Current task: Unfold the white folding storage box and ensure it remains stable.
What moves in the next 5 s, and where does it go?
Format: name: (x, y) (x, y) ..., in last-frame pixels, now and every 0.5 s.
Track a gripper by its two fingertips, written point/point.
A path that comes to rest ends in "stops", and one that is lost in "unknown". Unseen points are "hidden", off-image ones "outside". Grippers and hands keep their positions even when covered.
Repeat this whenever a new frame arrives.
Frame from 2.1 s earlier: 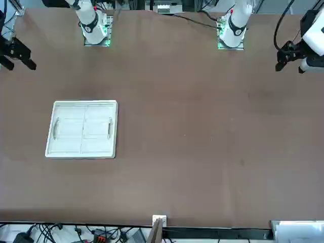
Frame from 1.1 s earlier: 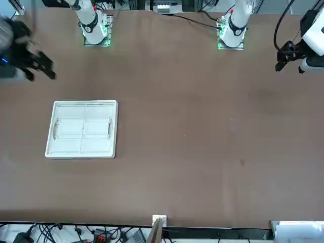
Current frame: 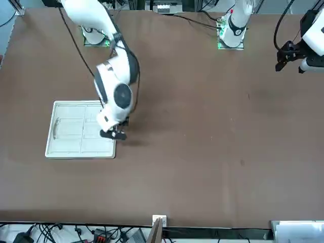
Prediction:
left gripper: (123, 127)/(120, 129) (115, 127)/(116, 129) (108, 126)/(113, 129) (107, 126)/(112, 129) (107, 126)/(112, 129) (108, 126)/(112, 129) (108, 127)/(112, 128) (109, 127)/(112, 128) (109, 127)/(111, 128) (107, 126)/(109, 127) (105, 126)/(107, 127)

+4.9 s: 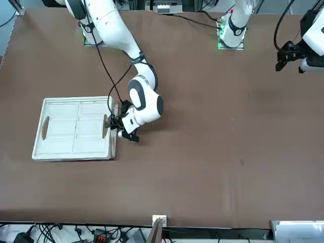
white folding storage box: (76, 129) (75, 129) (74, 128) (71, 129) (69, 128) (69, 126) (69, 126) (69, 124) stops
left gripper: (106, 126)/(108, 127) (104, 126)/(106, 127) (102, 123)/(104, 125) (100, 123)/(102, 125) (98, 122)/(100, 124) (98, 121)/(100, 123) (98, 121)/(100, 122) (98, 119)/(100, 120) (98, 116)/(100, 118) stops

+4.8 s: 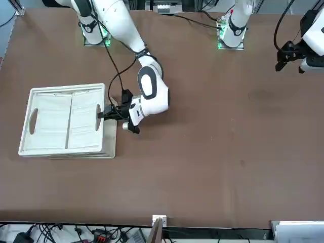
left gripper: (98, 115)/(100, 117) (97, 115)/(101, 117) (96, 114)/(103, 118) (97, 114)/(105, 118) (96, 110)/(102, 113) (92, 110)/(95, 111) (89, 116)/(90, 117) (85, 122)/(84, 123) (92, 124)/(90, 126) (100, 125)/(98, 127) (103, 127)/(102, 129)

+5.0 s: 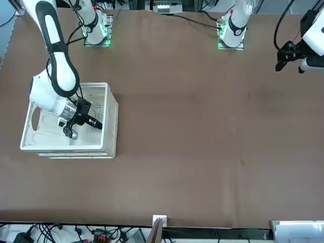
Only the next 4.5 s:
left gripper: (103, 127)/(102, 129) (96, 120)/(94, 122) (78, 114)/(76, 116) (54, 114)/(53, 116) (43, 117)/(42, 119) (41, 118)/(40, 120) (46, 114)/(44, 116) (50, 100)/(48, 103) (39, 85)/(28, 87) (34, 78)/(13, 79)

